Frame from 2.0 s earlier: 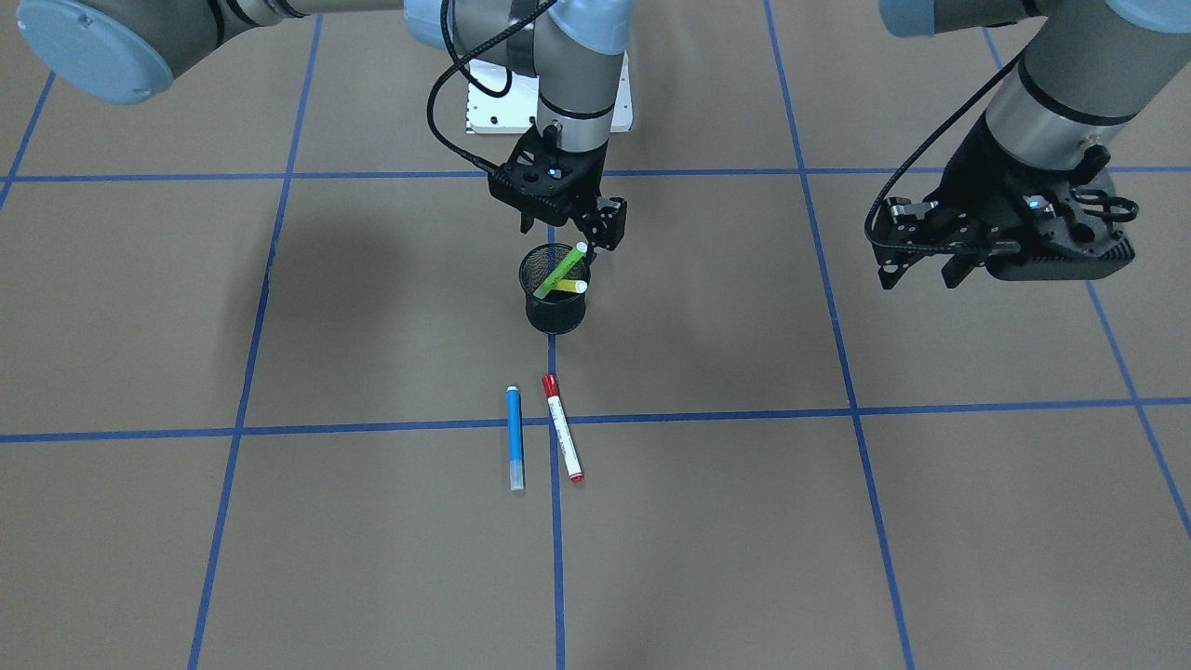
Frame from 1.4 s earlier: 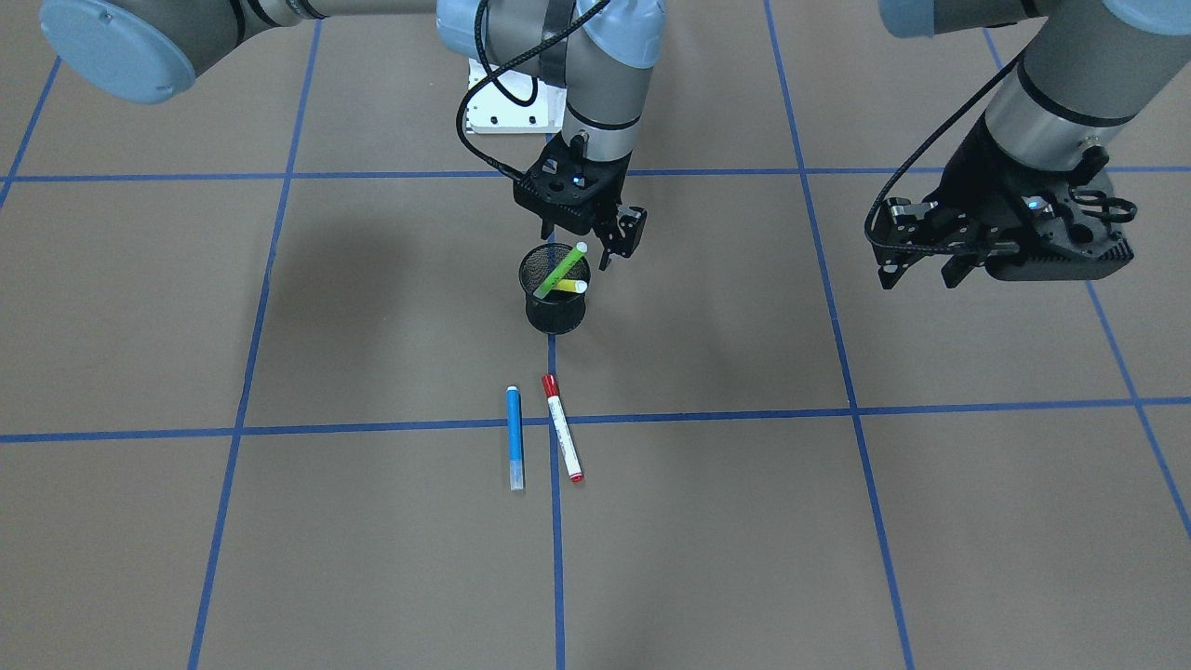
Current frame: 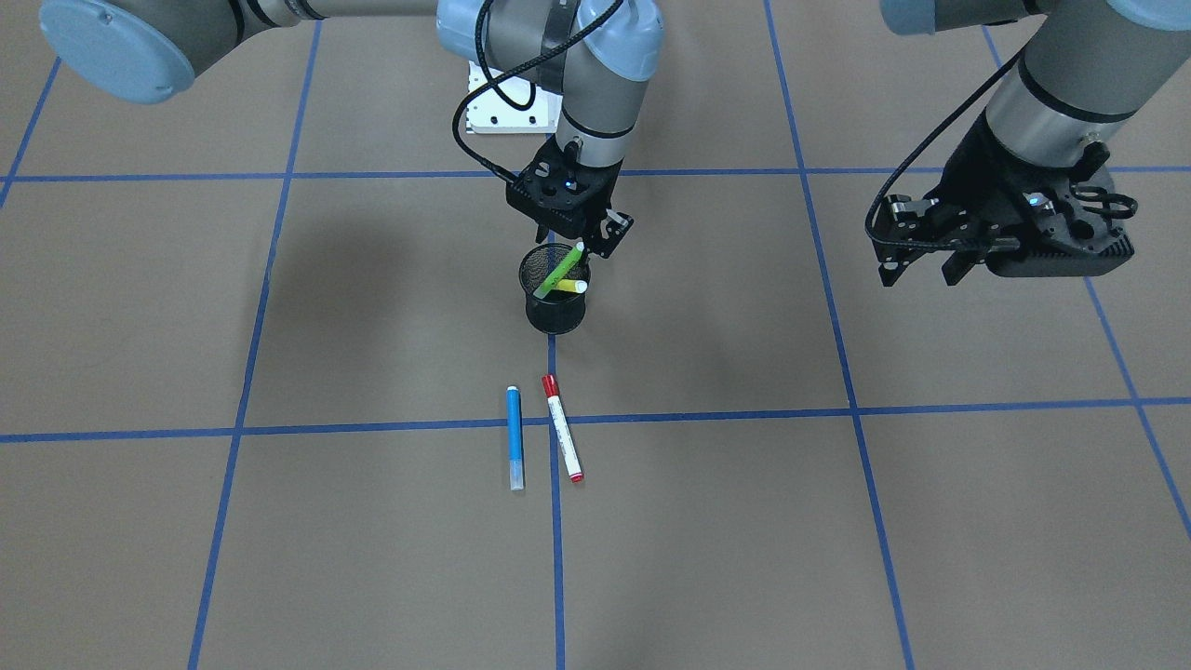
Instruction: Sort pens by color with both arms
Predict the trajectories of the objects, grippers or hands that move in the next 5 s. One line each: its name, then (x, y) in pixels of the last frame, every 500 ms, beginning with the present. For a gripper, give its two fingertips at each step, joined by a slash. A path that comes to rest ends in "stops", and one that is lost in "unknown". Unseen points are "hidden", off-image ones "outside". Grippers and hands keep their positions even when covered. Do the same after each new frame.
green marker: (558, 274) (557, 272) (555, 270) (553, 268) (551, 260) (549, 252) (548, 229) (558, 229) (605, 310) (628, 389) (631, 432)
robot's left gripper: (944, 277)/(885, 278) (943, 278)/(884, 278) (943, 279)/(885, 280) (943, 280)/(884, 281) (943, 281)/(885, 282) (941, 282)/(883, 284) (935, 283)/(877, 285) (921, 282)/(864, 283) (913, 280)/(857, 280) (920, 276)/(864, 276) (921, 275)/(865, 275)
robot's right gripper: (581, 264)/(540, 241) (576, 259)/(543, 240) (578, 255)/(546, 236) (576, 252)/(551, 237) (571, 246)/(560, 240) (566, 233)/(555, 227) (554, 194)/(542, 188) (568, 178)/(553, 174) (624, 256)/(608, 256) (632, 346)/(616, 346) (635, 391)/(621, 391)

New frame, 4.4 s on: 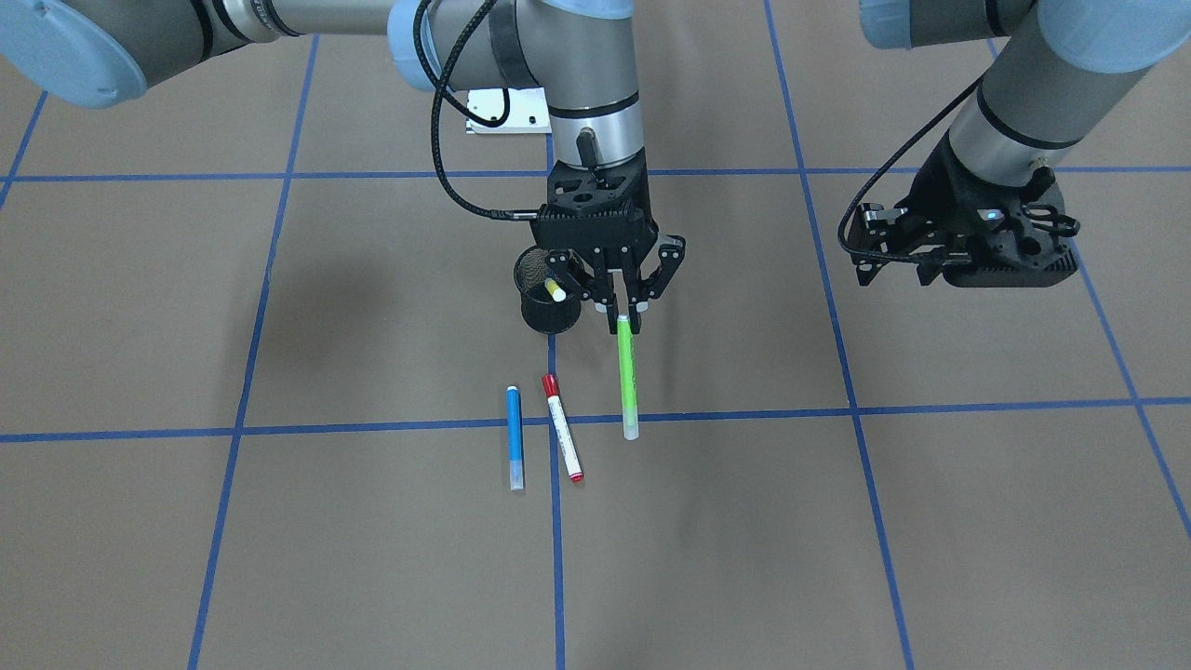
green marker: (627, 376) (632, 427) (622, 425) (616, 416) (633, 413) (651, 410) (668, 408) stops
robot's left gripper: (918, 277)/(862, 277) (921, 275)/(865, 275) (922, 275)/(866, 275) (921, 275)/(865, 275) (874, 285)/(819, 288) (732, 322)/(682, 329) (631, 329)/(583, 341) (591, 334)/(546, 345) (583, 323)/(539, 334) (583, 310)/(540, 323) (582, 303)/(545, 314)
robot's right gripper: (633, 331)/(617, 331) (638, 386)/(623, 386) (624, 386)/(610, 386) (622, 371)/(595, 374) (594, 297)/(513, 309) (482, 274)/(403, 296) (428, 265)/(350, 290) (416, 260)/(337, 286) stops

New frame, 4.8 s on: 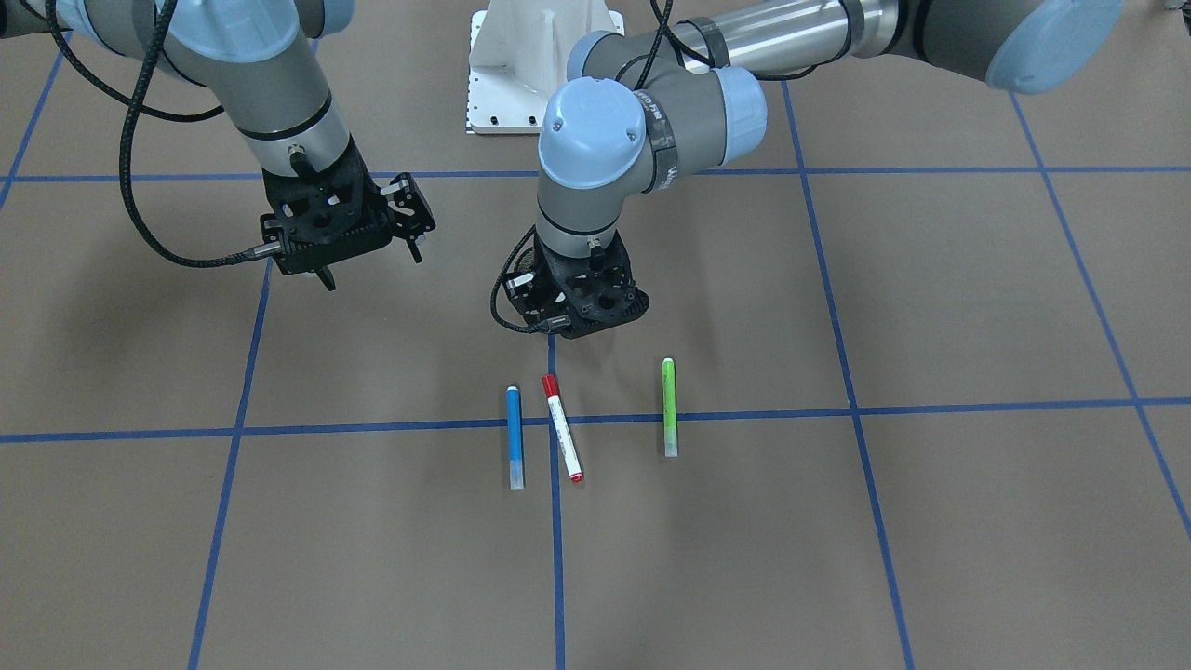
black mesh pen cup: (549, 289) (549, 289) (549, 289) (549, 289) (549, 283) (550, 268) stops
robot's left gripper: (580, 304)/(542, 315) (584, 302)/(547, 313) (579, 300)/(545, 309) (574, 299)/(548, 307) (567, 299)/(552, 303) (569, 266)/(556, 269) (606, 242)/(592, 245) (718, 301)/(701, 303) (787, 440)/(771, 442) (800, 472)/(784, 473) (769, 447)/(755, 448)

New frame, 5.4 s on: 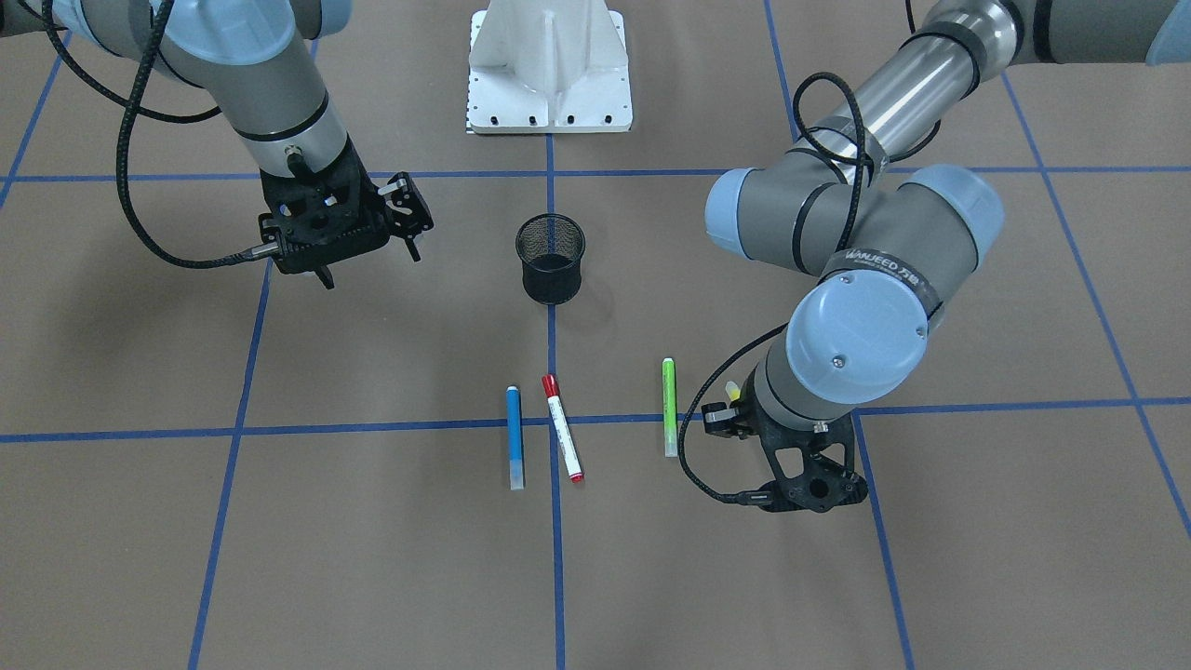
yellow marker: (742, 411) (729, 411) (715, 411) (703, 411) stops
robot's left gripper: (757, 427)/(743, 428) (730, 403)/(716, 404) (729, 399)/(707, 401) (751, 399)/(700, 401) (875, 361)/(793, 362) (1080, 359)/(985, 351) outside/(1169, 342) outside outside outside outside
robot's right gripper: (414, 259)/(336, 284) (413, 259)/(336, 285) (414, 257)/(336, 283) (413, 256)/(334, 282) (371, 273)/(284, 297) (238, 327)/(137, 350) (46, 381)/outside outside outside outside outside

